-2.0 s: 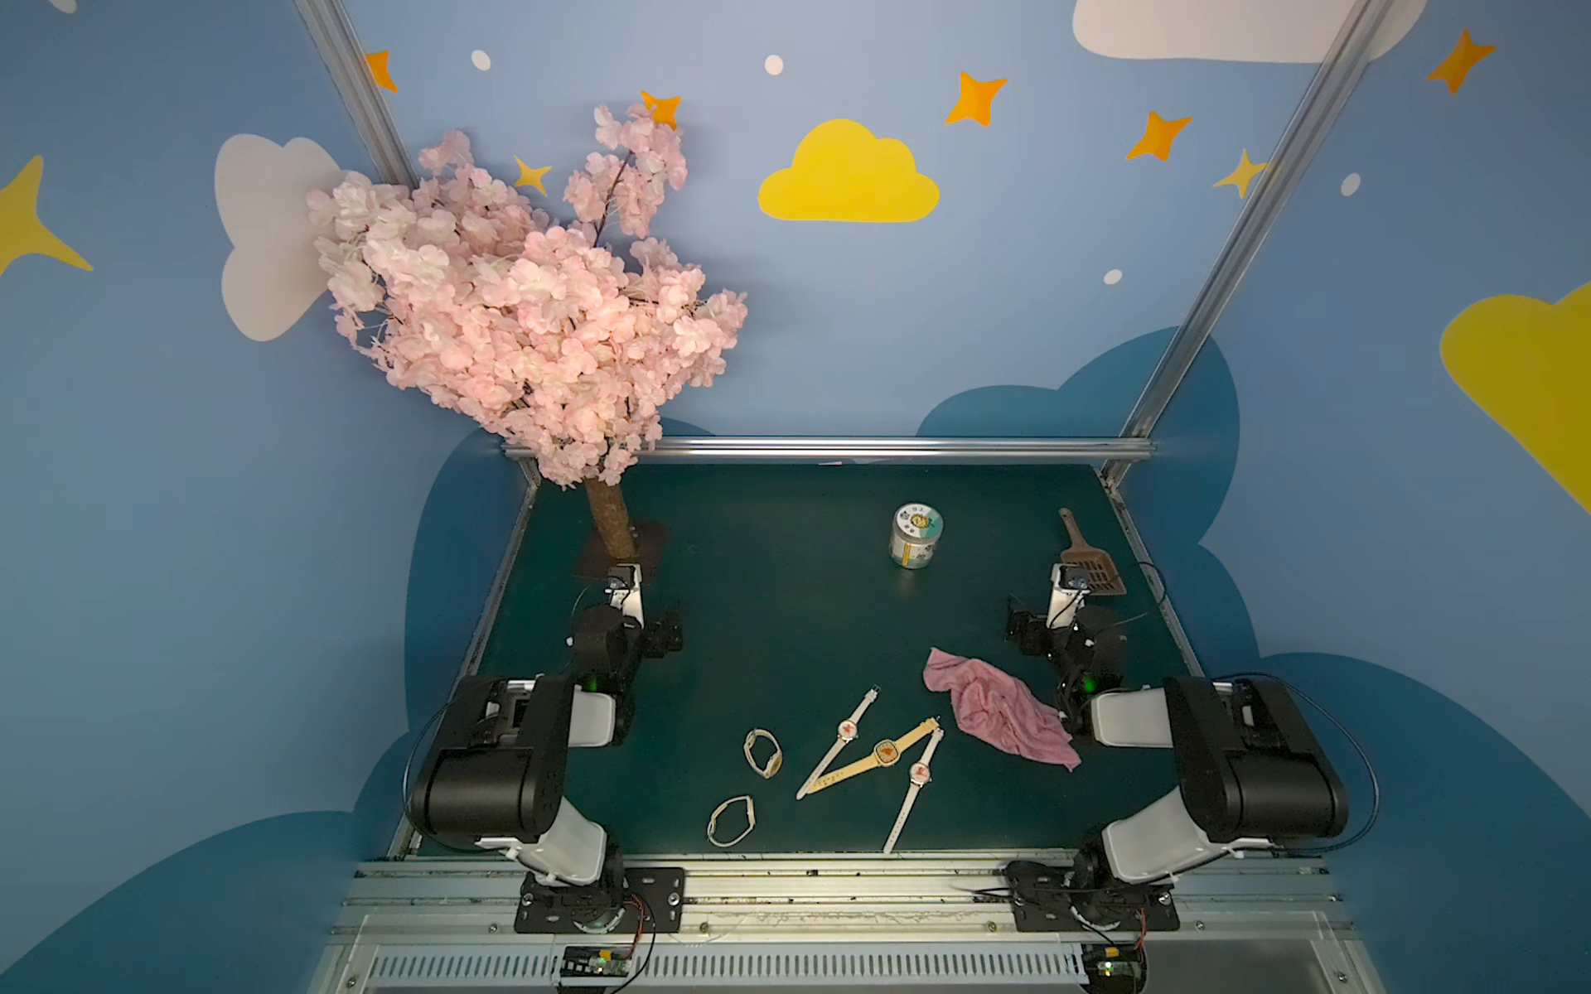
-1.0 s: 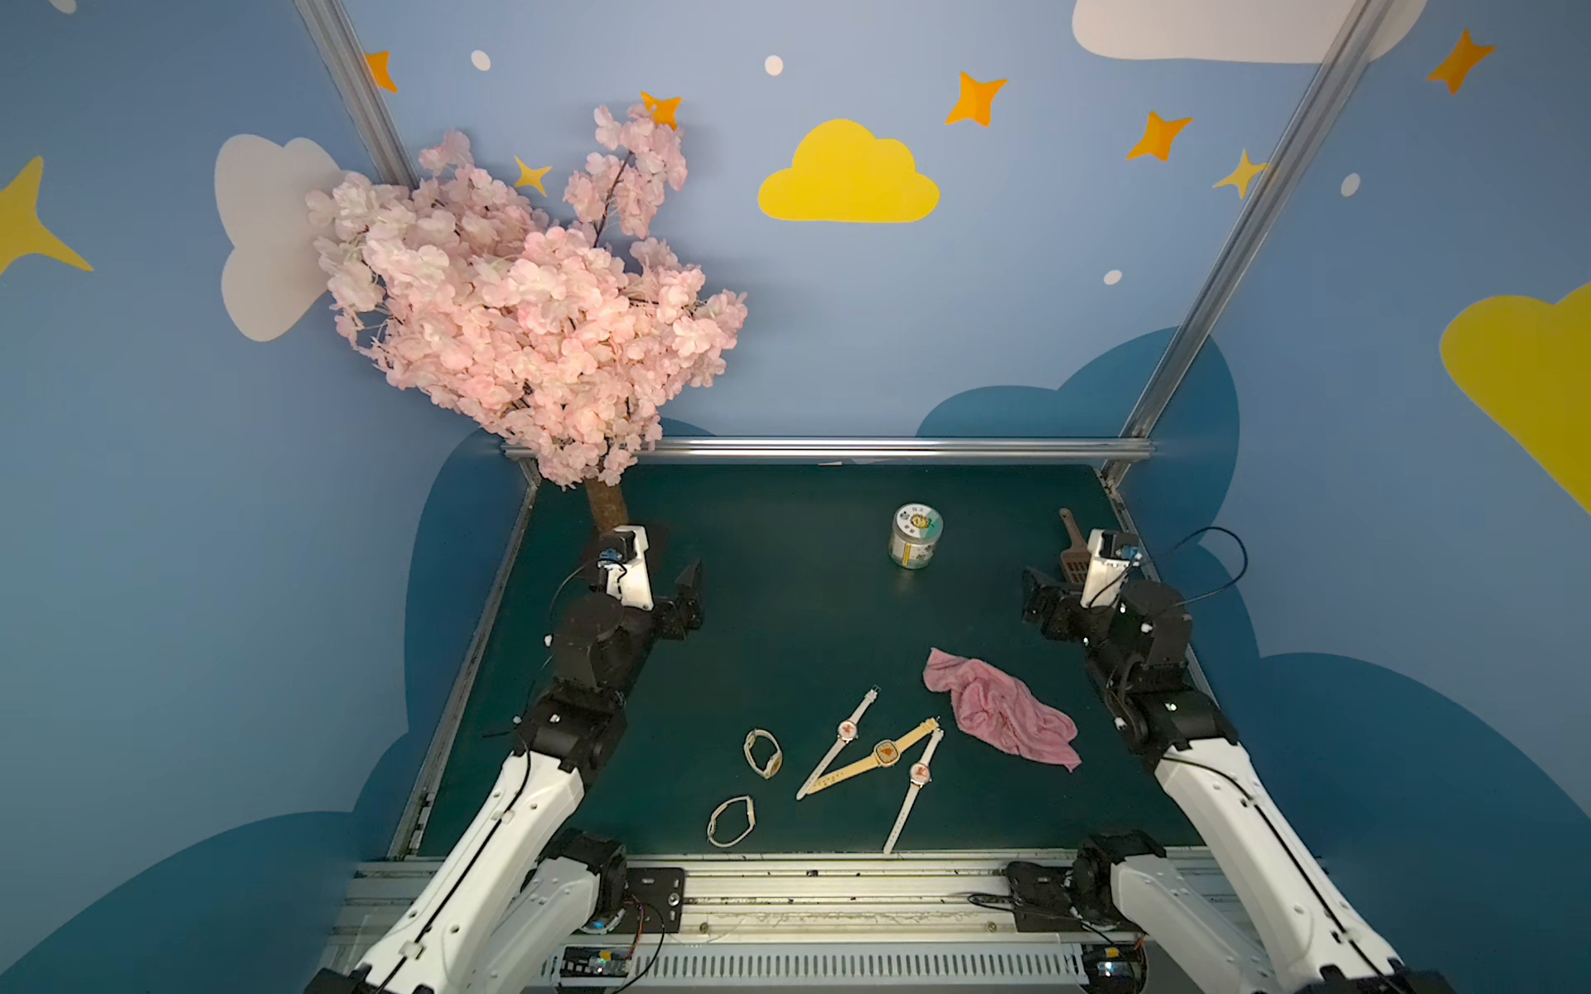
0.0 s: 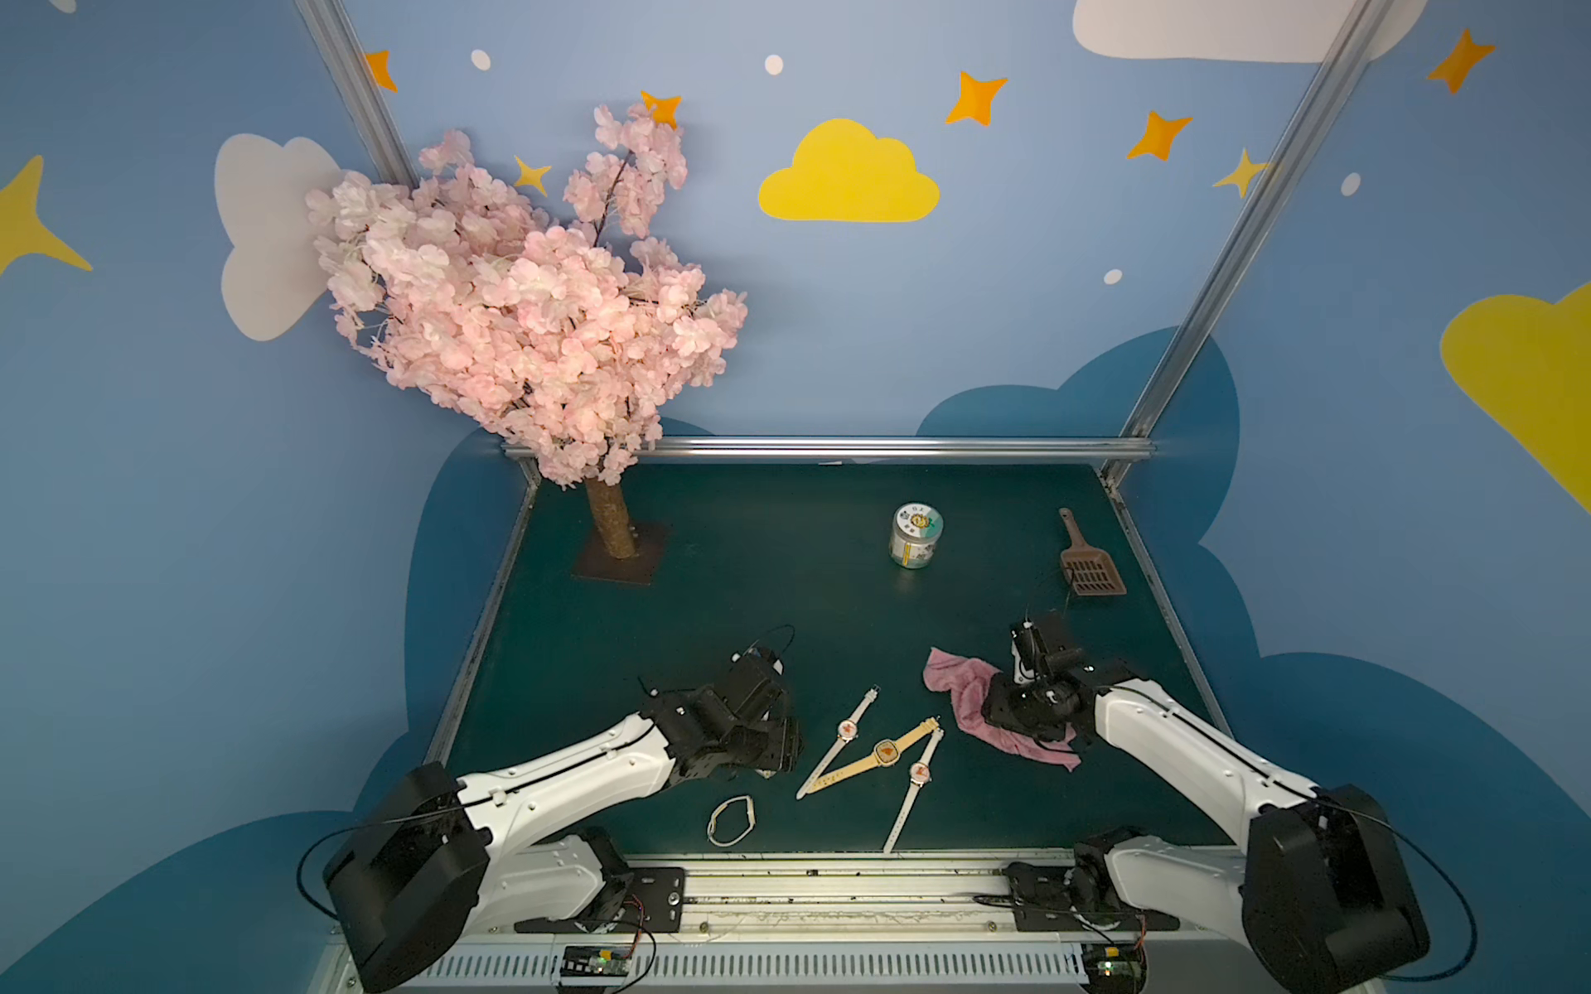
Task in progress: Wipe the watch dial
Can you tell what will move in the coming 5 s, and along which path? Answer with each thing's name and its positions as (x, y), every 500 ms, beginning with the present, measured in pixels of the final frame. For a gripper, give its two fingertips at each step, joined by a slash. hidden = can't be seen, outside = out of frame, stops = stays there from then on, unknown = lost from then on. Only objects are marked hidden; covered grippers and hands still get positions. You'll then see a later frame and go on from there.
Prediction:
pink cloth: (999, 706) (997, 706) (992, 706) (991, 707) (989, 708) (987, 708) (985, 708) (985, 707) (989, 702) (986, 678) (970, 629)
beige buckled watch: (763, 753) (763, 753) (771, 745) hidden hidden (760, 759) (758, 765) (759, 758) (774, 694) (795, 640) (824, 600)
left gripper: (793, 733)/(783, 768) (800, 731)/(788, 763) (805, 731)/(783, 755) (797, 740)/(773, 764) (789, 749)/(764, 770) (779, 754)/(758, 770) (772, 762)/(757, 770) (768, 753)/(759, 757) (781, 680)/(777, 689) (800, 620)/(800, 632) (832, 580)/(832, 590)
right gripper: (994, 686)/(989, 721) (997, 686)/(992, 718) (999, 683)/(994, 716) (999, 683)/(994, 716) (999, 684)/(994, 716) (997, 687)/(992, 715) (995, 690)/(992, 713) (997, 691)/(995, 707) (1009, 678)/(1008, 691) (1015, 646)/(1014, 656) (1010, 584)/(1008, 594)

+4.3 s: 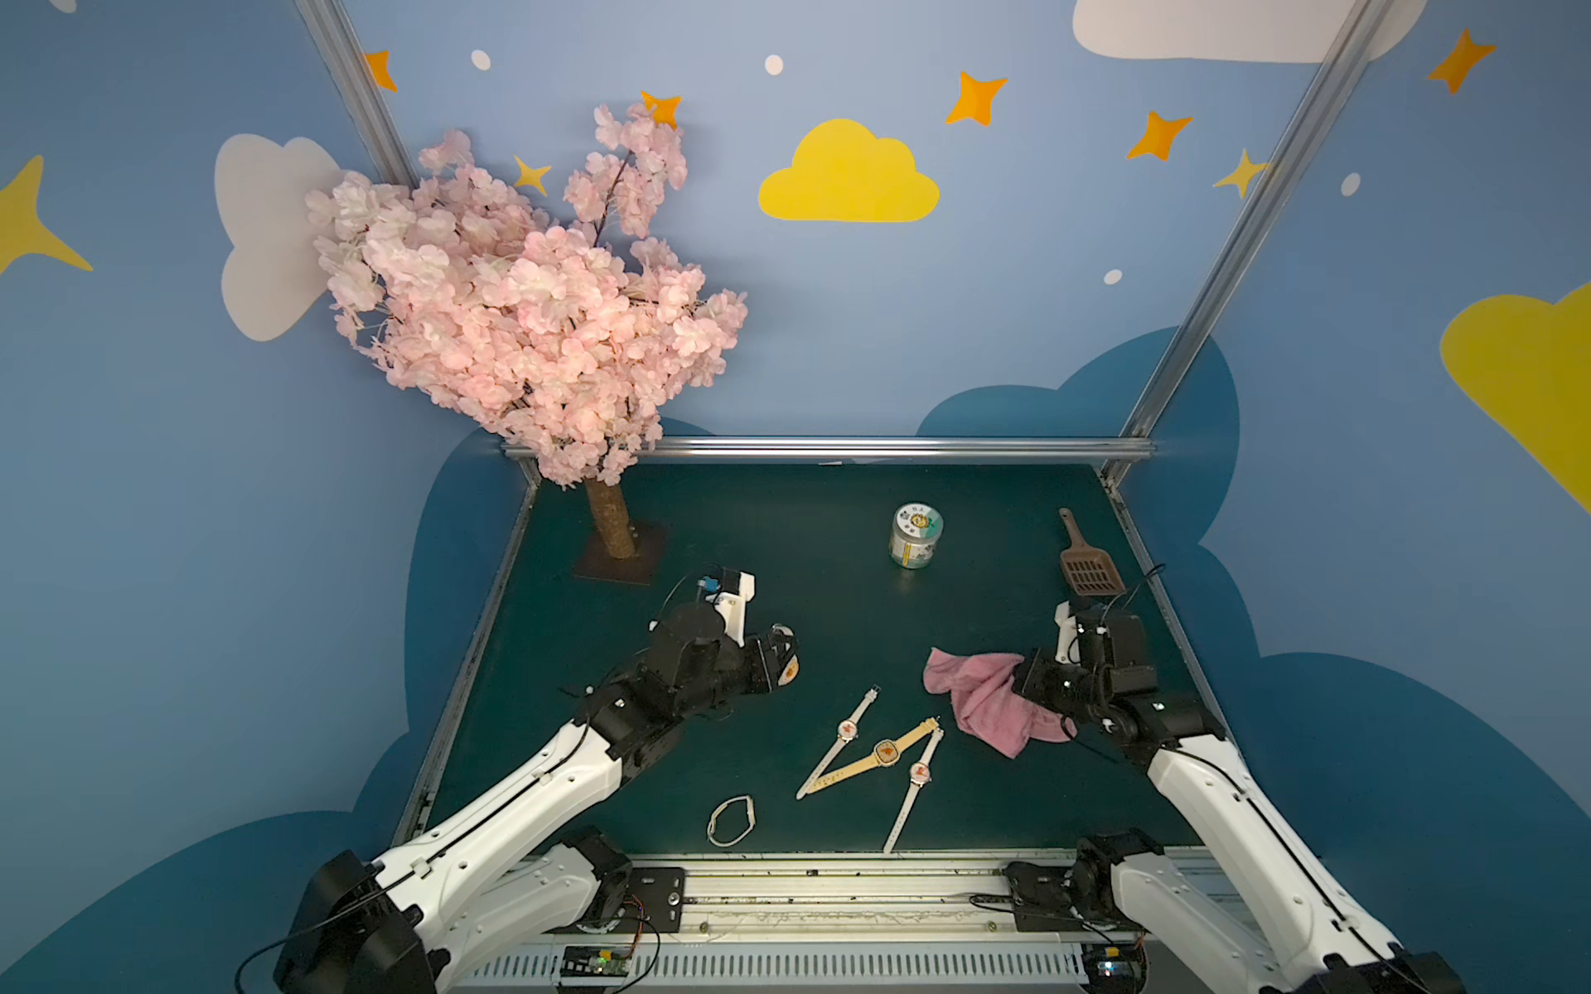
pink cloth: (992, 698) (976, 649) (937, 625) (878, 641) (878, 654) (884, 643) (891, 647) (899, 668) (878, 655) stops
beige buckled watch: (783, 656) (813, 616) (847, 586) (880, 576) (880, 574) (876, 576) (874, 590) (864, 587) (877, 591) stops
left gripper: (788, 636)/(788, 649) (819, 596)/(819, 607) (854, 567)/(854, 577) (888, 560)/(888, 569) (890, 562)/(890, 572) (885, 569)/(885, 579) (881, 576)/(881, 585) (867, 573)/(867, 583) (882, 579)/(882, 588) stops
right gripper: (1017, 671)/(1017, 681) (1012, 609)/(1011, 619) (981, 575)/(979, 585) (919, 584)/(916, 594) (887, 596)/(885, 606) (890, 597)/(887, 607) (907, 606)/(905, 616) (904, 620)/(901, 630) (889, 603)/(887, 613) stops

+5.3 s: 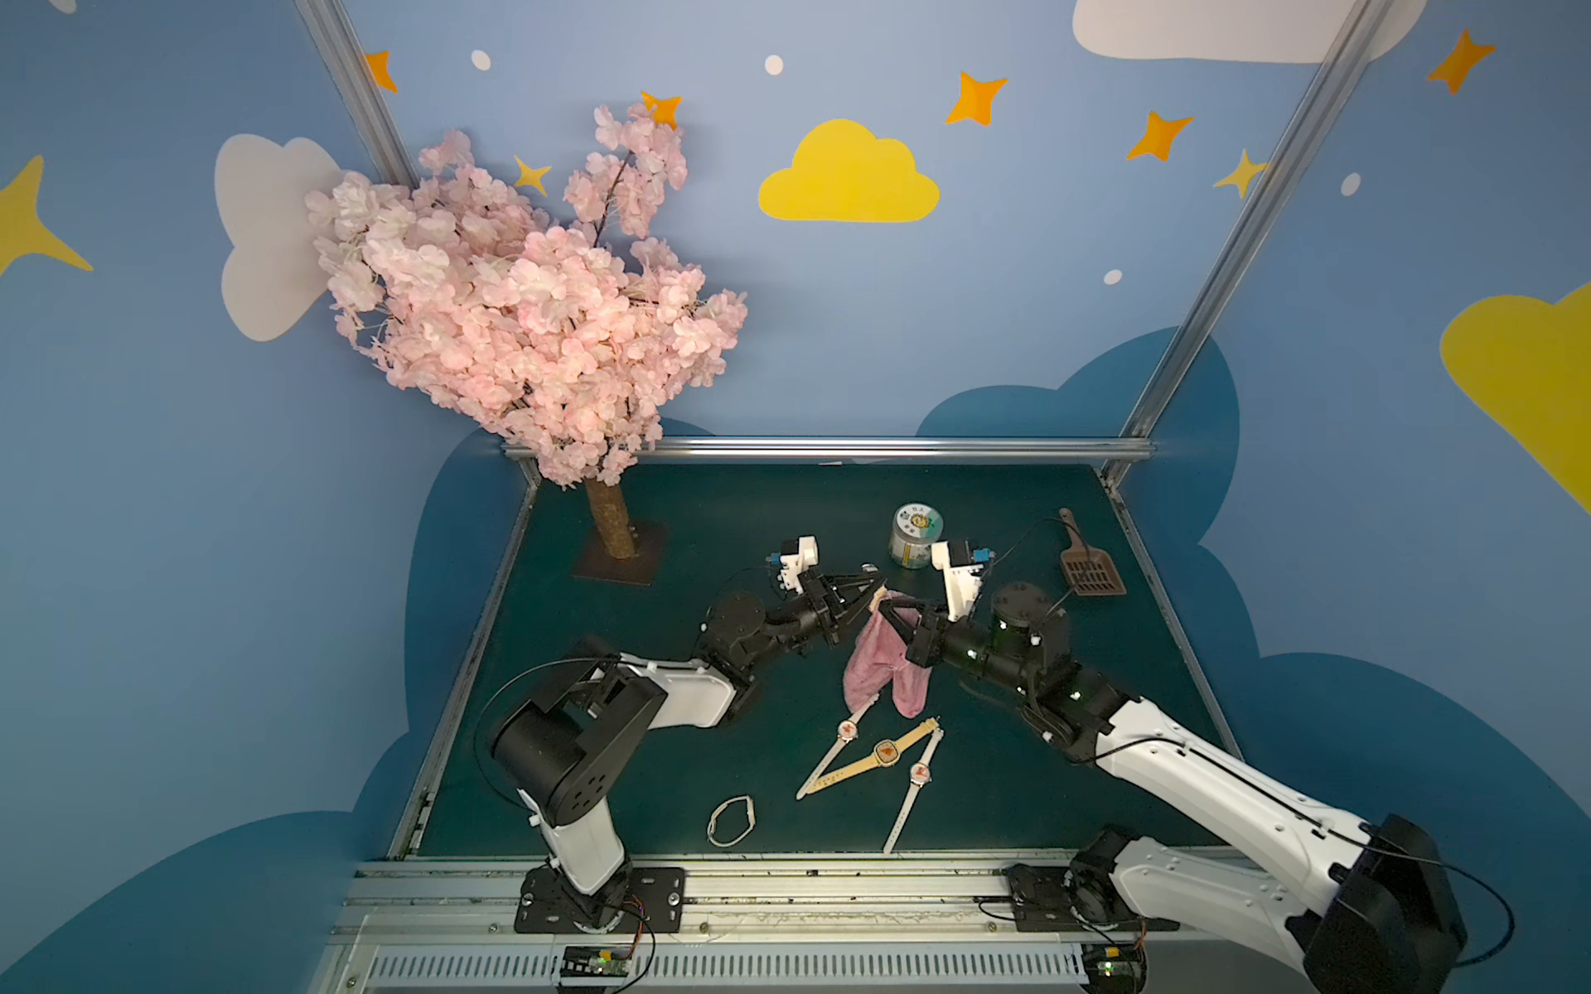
pink cloth: (885, 661) (873, 656) (883, 658) (873, 661) (876, 659) (878, 657) (876, 655) (882, 654) (959, 640) (1010, 665) (1009, 688)
beige buckled watch: (873, 589) (875, 589) (881, 591) (883, 591) (885, 593) (882, 592) (879, 591) (885, 597) (886, 604) (866, 620) (835, 633)
left gripper: (880, 577)/(880, 586) (883, 577)/(883, 586) (883, 577)/(883, 586) (885, 579)/(885, 588) (887, 579)/(887, 589) (886, 579)/(886, 589) (885, 579)/(885, 589) (891, 583)/(891, 593) (889, 588)/(889, 598) (869, 601)/(867, 612) (835, 616)/(832, 626)
right gripper: (883, 601)/(880, 611) (885, 604)/(883, 614) (893, 606)/(891, 616) (891, 608)/(888, 618) (896, 607)/(893, 617) (894, 605)/(892, 615) (889, 604)/(887, 614) (910, 605)/(907, 615) (989, 596)/(986, 606) (1024, 652)/(1022, 662) (1020, 685)/(1018, 695)

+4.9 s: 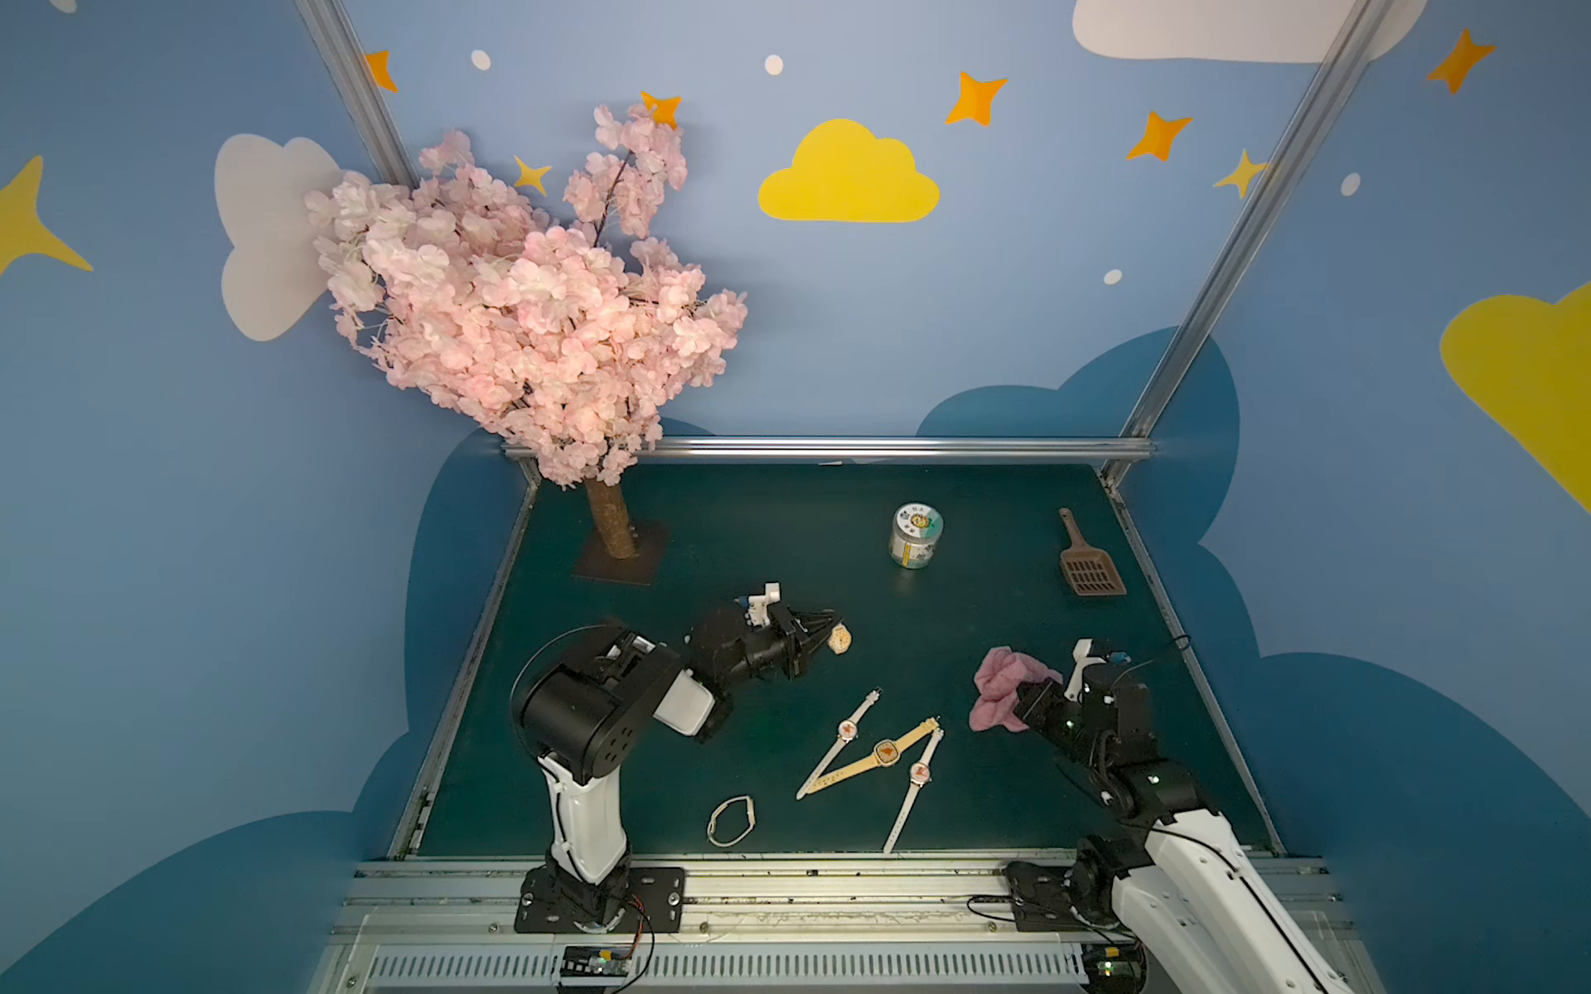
left gripper: (835, 616)/(833, 626) (835, 614)/(828, 624) (830, 614)/(821, 622) (827, 615)/(814, 622) (837, 615)/(811, 625) (843, 617)/(807, 628) (842, 620)/(802, 629) (834, 615)/(797, 624) (834, 593)/(799, 606) (788, 657)/(762, 680) (730, 766)/(701, 806)
right gripper: (1022, 686)/(1019, 696) (1012, 678)/(1009, 688) (1005, 678)/(1002, 688) (998, 679)/(996, 689) (997, 683)/(994, 692) (997, 683)/(994, 693) (997, 683)/(994, 693) (995, 685)/(993, 695) (994, 684)/(992, 694) (987, 681)/(985, 691) (973, 677)/(971, 687)

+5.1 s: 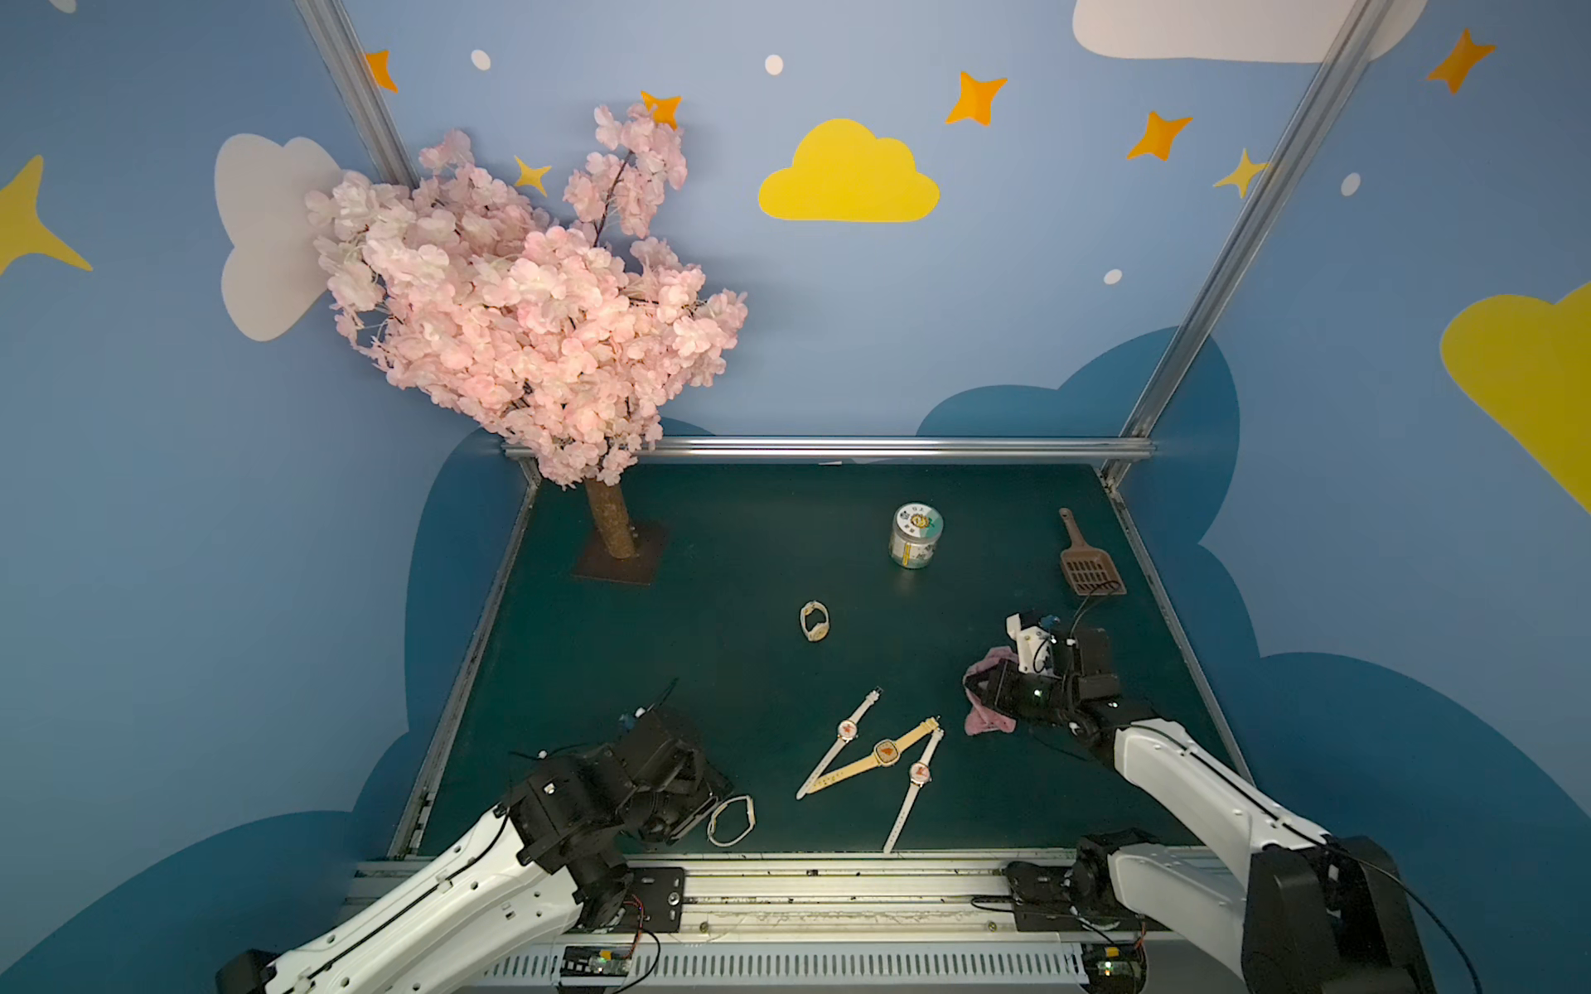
cream buckled watch: (731, 820) (731, 820) (729, 818) (728, 815) (745, 800) (757, 792) (763, 790) (761, 790) (761, 793) (771, 758) (823, 666)
left gripper: (721, 788)/(689, 832) (738, 799)/(695, 850) (741, 794)/(696, 850) (745, 786)/(711, 835) (764, 777)/(730, 810) (776, 776)/(741, 799) (780, 781)/(746, 798) (773, 785)/(751, 800) (766, 785)/(756, 793) (776, 738)/(771, 750) (829, 647)/(827, 658)
right gripper: (970, 676)/(967, 686) (972, 672)/(969, 681) (972, 671)/(970, 681) (972, 673)/(970, 683) (970, 675)/(968, 685) (970, 678)/(968, 688) (972, 681)/(969, 691) (967, 686)/(964, 696) (967, 686)/(964, 696) (974, 686)/(972, 696) (987, 649)/(985, 659)

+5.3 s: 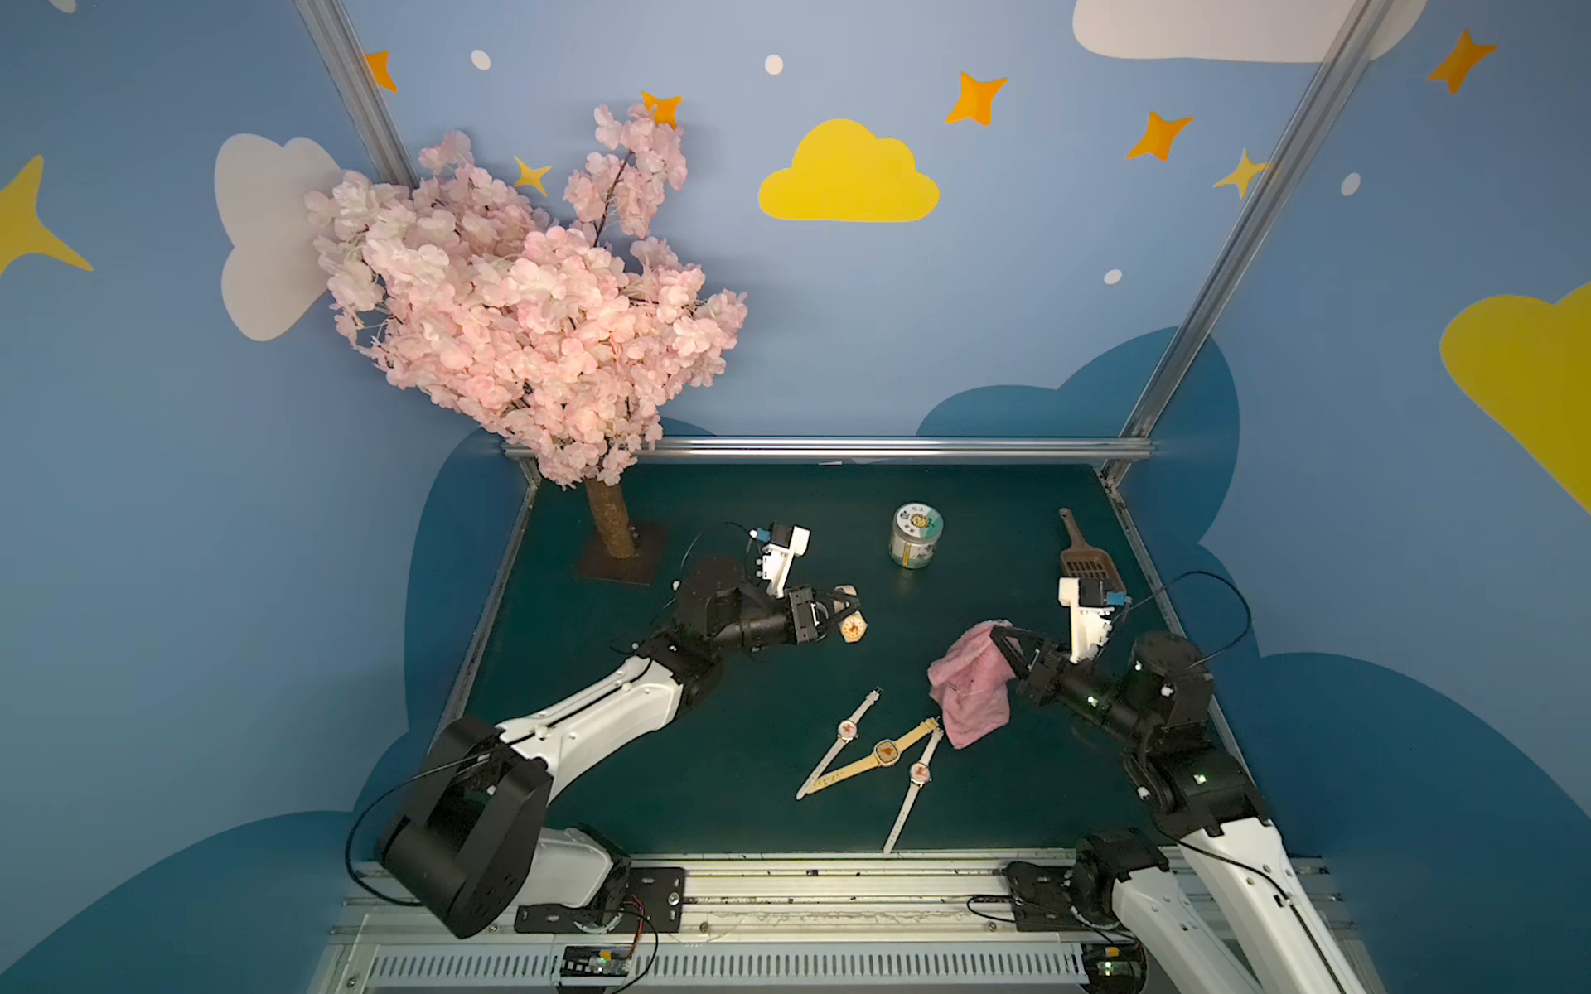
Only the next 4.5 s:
pink cloth: (972, 681) (917, 649) (902, 655) (893, 663) (885, 675) (878, 653) (885, 642) (881, 648) (872, 657) (926, 640)
cream buckled watch: (850, 616) (895, 599) (894, 589) (892, 589) (888, 587) stops
left gripper: (858, 599)/(858, 609) (905, 581)/(905, 591) (904, 580)/(904, 590) (900, 575)/(900, 585) (895, 572)/(895, 582) stops
right gripper: (994, 629)/(992, 639) (930, 614)/(927, 624) (900, 600)/(897, 610) (912, 617)/(909, 627) (905, 620)/(903, 630) (896, 606)/(894, 616) (899, 599)/(896, 609) (893, 600)/(890, 610) (884, 601)/(882, 611) (944, 605)/(941, 615)

